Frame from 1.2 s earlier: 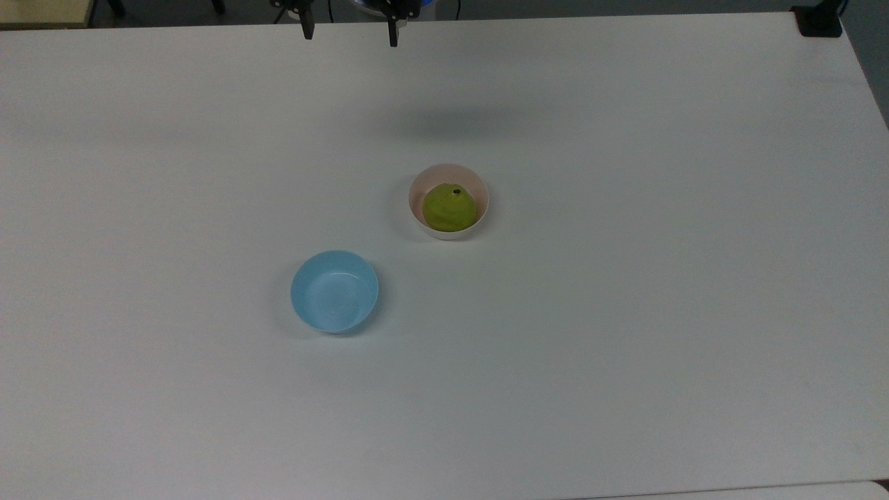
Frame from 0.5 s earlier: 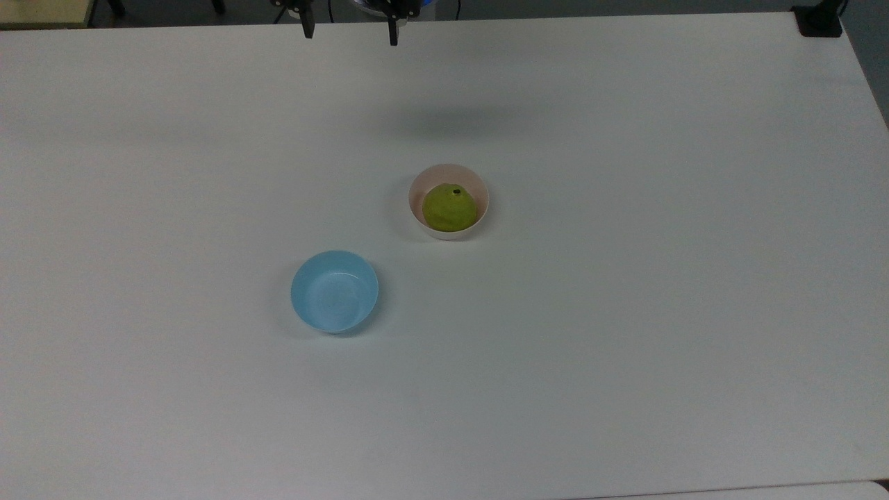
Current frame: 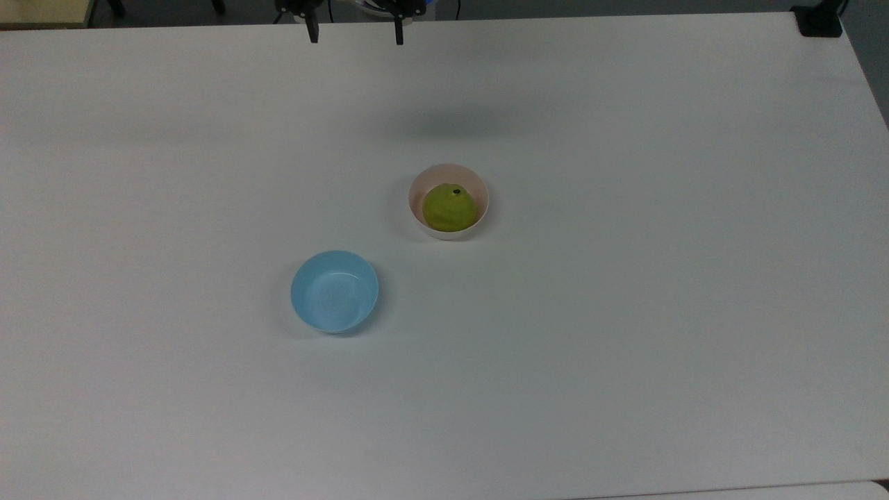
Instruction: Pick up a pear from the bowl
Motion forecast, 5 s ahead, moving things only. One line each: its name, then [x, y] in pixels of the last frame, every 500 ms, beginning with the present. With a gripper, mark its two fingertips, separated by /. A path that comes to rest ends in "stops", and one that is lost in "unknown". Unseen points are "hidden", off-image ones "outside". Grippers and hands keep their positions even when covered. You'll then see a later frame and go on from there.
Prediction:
green pear: [450, 207] [450, 207] [450, 207] [450, 207] [450, 207] [451, 207] [453, 208] [454, 206] [450, 184] [402, 168] [315, 173]
gripper: [320, 34]/[402, 37] [374, 78]/[450, 69] [416, 140]/[481, 124] [420, 175]/[479, 160] [419, 194]/[471, 180] [424, 204]/[475, 189] [430, 207]/[472, 195] [431, 207]/[472, 195] [430, 181]/[474, 168] [388, 163]/[436, 154] [284, 161]/[335, 161]

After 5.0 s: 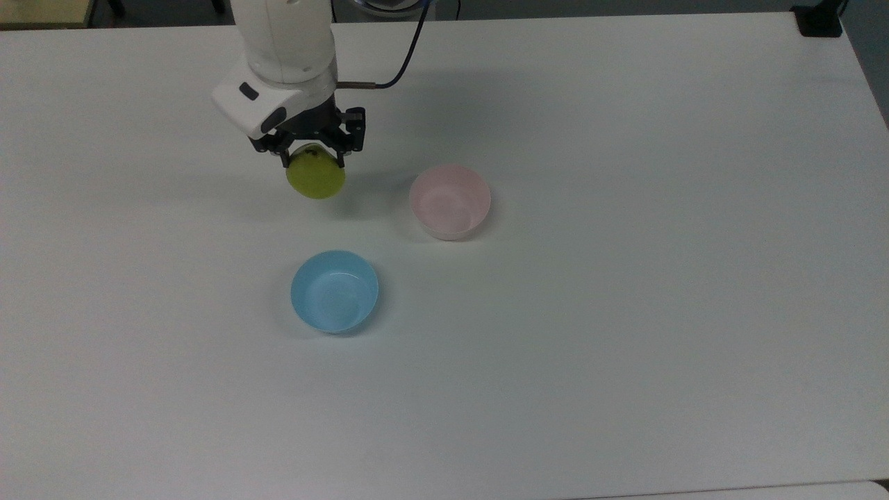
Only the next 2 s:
green pear: [315, 172] [301, 199] [298, 206] stops
gripper: [287, 161]/[338, 160] [267, 189]/[313, 190] [258, 190]/[319, 191] [249, 167]/[318, 169] [330, 114]/[403, 119]

